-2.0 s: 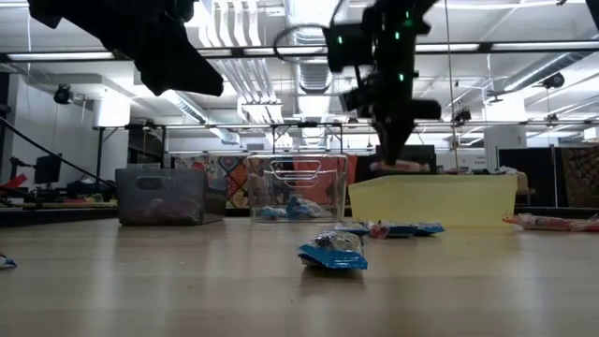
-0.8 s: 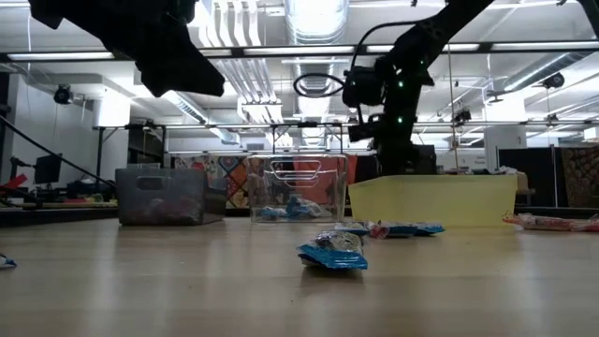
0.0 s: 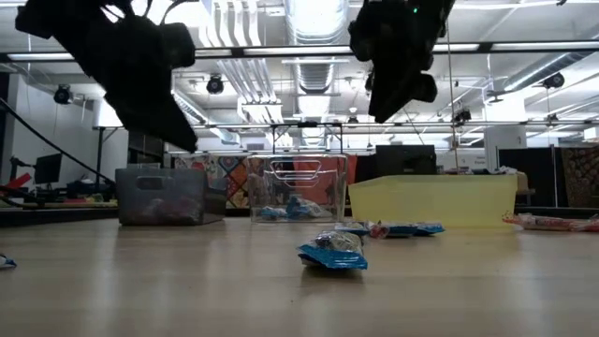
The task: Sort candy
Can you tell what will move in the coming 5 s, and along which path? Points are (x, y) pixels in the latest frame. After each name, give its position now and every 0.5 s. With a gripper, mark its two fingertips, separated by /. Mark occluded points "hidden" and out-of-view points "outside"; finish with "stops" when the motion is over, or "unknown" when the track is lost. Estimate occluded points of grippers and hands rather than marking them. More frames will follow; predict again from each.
white and blue Hershey's bar: (333, 250) (333, 250) (333, 250) (338, 250) (333, 247) (320, 242) (308, 238) (282, 232) (276, 238) stops
robot's left gripper: (193, 147)/(193, 141) (215, 118)/(210, 112) (214, 121)/(210, 114) (215, 117)/(212, 109) (215, 117)/(211, 109) (207, 99)/(203, 89) (196, 46)/(191, 32) (188, 62)/(181, 48) (179, 51)/(170, 36) (176, 44)/(167, 29) (179, 43)/(170, 28)
robot's right gripper: (373, 116)/(378, 122) (413, 138)/(406, 144) (379, 182)/(355, 173) (359, 219)/(320, 200) (360, 264)/(319, 249) (334, 240)/(325, 240) (332, 226)/(331, 226) (299, 186)/(298, 186) (247, 189)/(245, 189) (256, 197)/(254, 197) (284, 232)/(272, 226)

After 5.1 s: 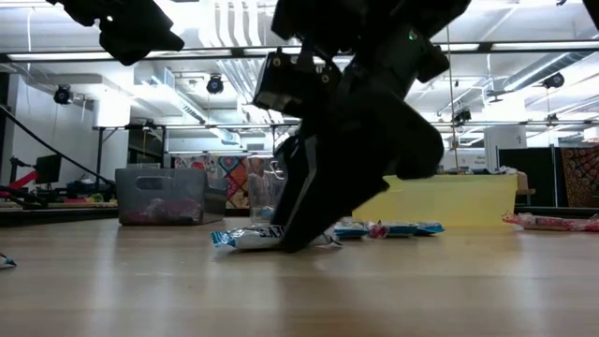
white and blue Hershey's bar: (276, 238) (274, 235) (280, 194) (291, 126) (303, 143) (295, 201) (293, 212) stops
robot's left gripper: (179, 43)/(170, 28) (179, 43)/(171, 28) (178, 39)/(170, 24) (170, 19)/(160, 3) (168, 27)/(158, 13) (172, 35)/(164, 22) (173, 38)/(165, 26) (177, 54)/(170, 43) (179, 50)/(172, 39) stops
robot's right gripper: (288, 248)/(274, 239) (283, 254)/(277, 250) (278, 215)/(275, 215) (287, 95)/(287, 97) (299, 142)/(300, 143) (305, 169)/(306, 169) (304, 147)/(308, 150) (368, 78)/(373, 93) (491, 93)/(489, 105) (589, 152)/(589, 153) (552, 207)/(560, 204)

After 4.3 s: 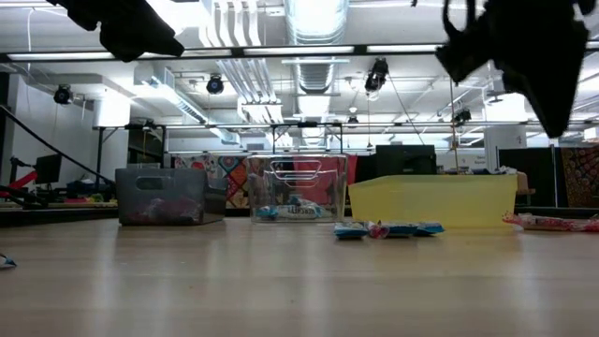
pink Smarties candy roll: (552, 223) (552, 223) (551, 223) (551, 224) (546, 215) (492, 165) (404, 123) (429, 171) hidden hidden hidden
robot's left gripper: (180, 50)/(172, 38) (182, 48)/(175, 37) (183, 47)/(176, 35) (183, 46)/(177, 34) (183, 46)/(177, 34) (186, 46)/(181, 36) (187, 45)/(182, 35) (188, 45)/(182, 35) (189, 45)/(184, 36) (174, 65)/(172, 51) (45, 163)/(45, 159)
robot's right gripper: (558, 131)/(555, 136) (564, 190)/(573, 190) (558, 230)/(564, 223) (553, 236)/(558, 230) (555, 232)/(555, 232) (488, 159)/(488, 160) (406, 127)/(406, 127) (425, 174)/(425, 174) (421, 173)/(426, 173) (388, 131)/(392, 133) (383, 97)/(385, 100)

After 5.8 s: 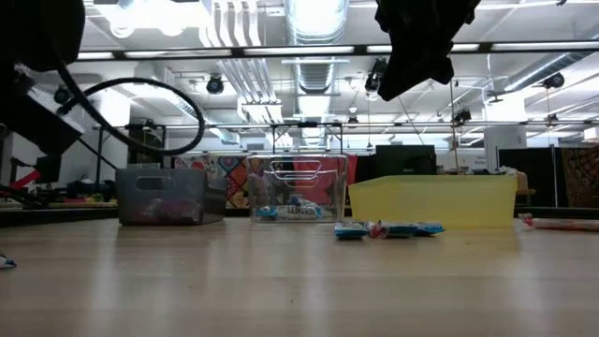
red candy packet: hidden hidden hidden (93, 112) (155, 136) (183, 168) (175, 192) (175, 206) stops
robot's left gripper: outside outside outside (111, 89)/(111, 89) (158, 127)/(158, 127) (183, 160)/(183, 160) (180, 178)/(178, 179) (183, 158)/(180, 160) (203, 113)/(203, 111) (213, 71)/(210, 66) (215, 71)/(212, 65)
robot's right gripper: (381, 96)/(384, 99) (378, 95)/(381, 99) (381, 87)/(384, 91) (392, 51)/(393, 58) (396, 56)/(397, 63) (398, 60)/(398, 66) (398, 60)/(398, 67) (397, 61)/(398, 67) (445, 99)/(449, 105) outside outside

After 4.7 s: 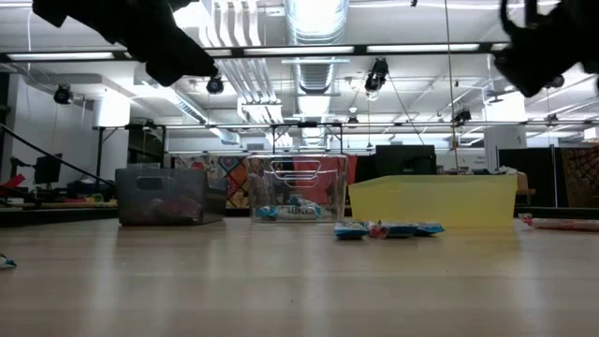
white and blue Hershey's bar: hidden hidden hidden hidden hidden (465, 99) (303, 89) (291, 150) (289, 181) (286, 207) (286, 207)
robot's left gripper: (213, 71)/(211, 65) (216, 80)/(213, 75) (218, 88)/(215, 83) (218, 87)/(216, 82) (218, 87)/(216, 82) (218, 74)/(215, 67) (181, 88)/(177, 80) (178, 89)/(173, 82) (178, 89)/(173, 82) (174, 91)/(170, 83) (123, 114)/(118, 104)
robot's right gripper: outside outside outside outside outside (416, 91)/(417, 94) (284, 75)/(286, 77) (283, 145)/(285, 146) (274, 156)/(282, 160) (265, 140)/(277, 146) (254, 96)/(262, 102)

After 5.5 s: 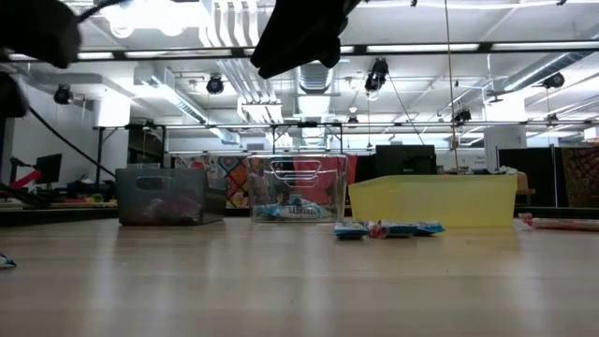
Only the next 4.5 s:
robot's left gripper: outside outside outside outside outside outside outside (119, 116)/(119, 116) (176, 129)/(176, 129) (184, 165)/(184, 165)
robot's right gripper: (258, 66)/(264, 75) (262, 63)/(268, 75) (260, 56)/(266, 69) (257, 54)/(264, 66) (257, 54)/(263, 66) (270, 56)/(275, 67) (292, 44)/(293, 56) (344, 72)/(339, 83) (348, 81)/(344, 91) (347, 82)/(343, 91)

